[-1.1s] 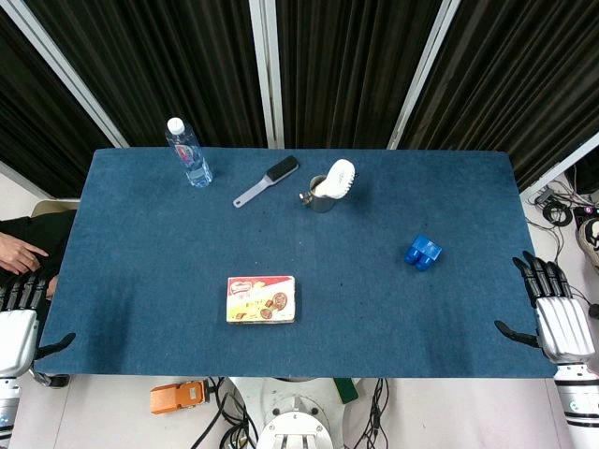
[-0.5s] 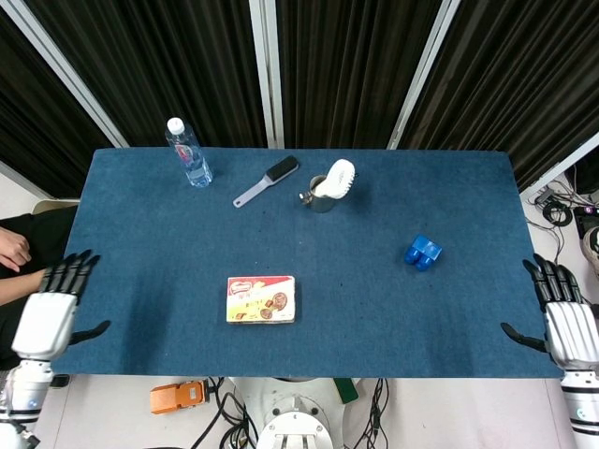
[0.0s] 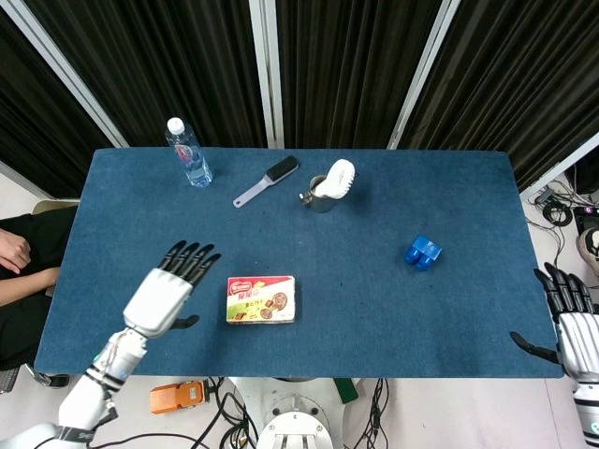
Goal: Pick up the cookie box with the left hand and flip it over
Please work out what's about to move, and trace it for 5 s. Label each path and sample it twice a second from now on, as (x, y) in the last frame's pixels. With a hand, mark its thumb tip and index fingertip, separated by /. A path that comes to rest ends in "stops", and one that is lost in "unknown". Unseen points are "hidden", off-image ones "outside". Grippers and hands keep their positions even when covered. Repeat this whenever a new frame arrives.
yellow and red cookie box: (261, 299) (261, 299) (262, 298) (262, 297) (258, 294) (275, 277) (296, 266) (281, 261) (273, 260) (262, 255) (262, 256)
left robot hand: (198, 317)/(221, 254) (238, 327)/(268, 267) (270, 323)/(290, 264) (276, 321)/(297, 267) (277, 317)/(294, 268) (290, 301)/(303, 248) (306, 287)/(310, 234) (287, 280)/(289, 229) (278, 278)/(280, 228) (264, 276)/(267, 222) (259, 281)/(264, 219)
right robot hand: (510, 333)/(534, 269) (516, 334)/(541, 271) (518, 334)/(544, 271) (518, 333)/(545, 271) (519, 335)/(547, 273) (519, 335)/(546, 274) (518, 334)/(544, 271) (517, 335)/(543, 272) stops

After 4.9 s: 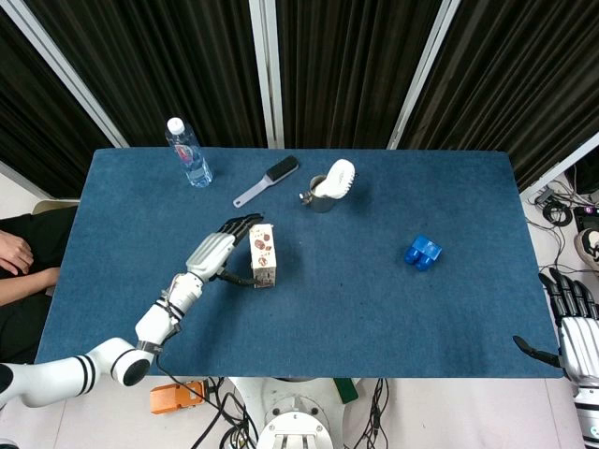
yellow and red cookie box: (263, 255) (261, 256) (261, 256) (264, 256) (273, 256) (283, 251) (284, 253) (277, 256) stops
left robot hand: (259, 282)/(263, 220) (260, 282)/(269, 217) (266, 282)/(276, 217) (268, 277)/(279, 217) (273, 275)/(281, 220) (279, 270)/(283, 218) (275, 271)/(279, 221) (265, 276)/(265, 225) (242, 275)/(239, 218) (178, 280)/(170, 218) (123, 298)/(105, 236)
right robot hand: (513, 337)/(539, 274) (513, 337)/(539, 274) (514, 337)/(540, 275) (516, 338)/(542, 276) (516, 338)/(543, 275) (516, 337)/(542, 274) (517, 337)/(544, 275) (518, 336)/(546, 275) (521, 337)/(550, 276) (523, 340)/(552, 278) (518, 340)/(545, 279)

